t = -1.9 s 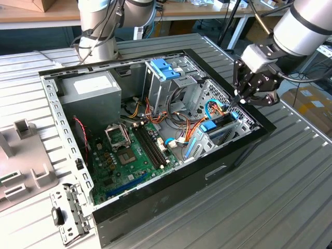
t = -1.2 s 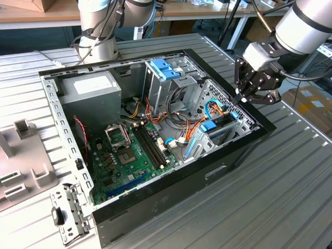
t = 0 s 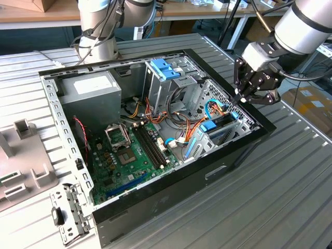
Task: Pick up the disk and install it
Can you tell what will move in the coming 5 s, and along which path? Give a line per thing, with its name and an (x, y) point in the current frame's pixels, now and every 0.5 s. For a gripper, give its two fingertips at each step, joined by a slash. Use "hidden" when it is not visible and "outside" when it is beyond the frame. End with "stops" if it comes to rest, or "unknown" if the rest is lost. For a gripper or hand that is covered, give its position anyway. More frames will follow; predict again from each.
gripper: (237, 101)/(237, 102) (236, 102)/(236, 102) (234, 99)/(239, 105) (233, 98)/(240, 106) (229, 99)/(235, 108) (226, 101)/(232, 109) (225, 103)/(231, 111) (226, 105)/(229, 109) (227, 106)/(229, 108) (228, 107)/(229, 110) (228, 109)/(229, 112)

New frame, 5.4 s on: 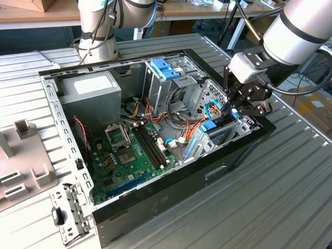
gripper: (228, 110)/(229, 112) (228, 110)/(229, 112) (227, 110)/(229, 112) (227, 110)/(229, 113) (227, 111)/(229, 113) (226, 112)/(228, 114) (226, 113)/(227, 115) (225, 113)/(227, 116) stops

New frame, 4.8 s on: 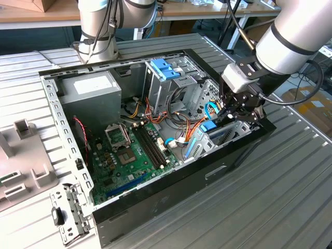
gripper: (224, 115)/(225, 117) (224, 115)/(225, 117) (222, 113)/(227, 120) (224, 108)/(229, 115) (224, 108)/(228, 114) (225, 113)/(225, 113) (224, 114)/(224, 114) (225, 114)/(225, 114) (226, 112)/(226, 112) (228, 110)/(228, 110) (231, 107)/(231, 107)

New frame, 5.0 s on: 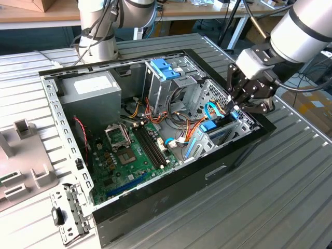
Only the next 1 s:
gripper: (231, 107)/(231, 107) (234, 105)/(234, 105) (237, 102)/(237, 103)

